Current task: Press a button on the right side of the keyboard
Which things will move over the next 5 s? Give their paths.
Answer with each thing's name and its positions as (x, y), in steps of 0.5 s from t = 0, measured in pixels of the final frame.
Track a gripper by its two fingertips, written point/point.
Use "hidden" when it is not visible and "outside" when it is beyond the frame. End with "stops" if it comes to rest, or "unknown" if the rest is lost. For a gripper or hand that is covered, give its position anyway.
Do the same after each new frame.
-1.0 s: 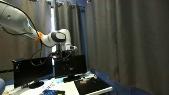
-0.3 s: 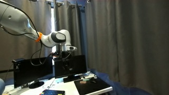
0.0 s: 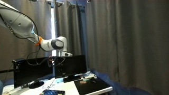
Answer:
gripper: (64, 77)/(62, 75) (61, 81)/(61, 77) (60, 85)/(61, 81) (59, 87)/(61, 82) (60, 88)/(61, 85) (61, 89)/(61, 88) (63, 90)/(63, 90) (64, 91)/(64, 91) stops

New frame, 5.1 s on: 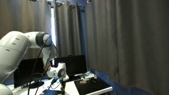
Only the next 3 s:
gripper: (64, 92)/(64, 92) (64, 92)/(64, 92) (64, 92)/(64, 92) (65, 91)/(65, 91) (65, 87)/(65, 86) (61, 81)/(60, 78) (58, 75)/(55, 73)

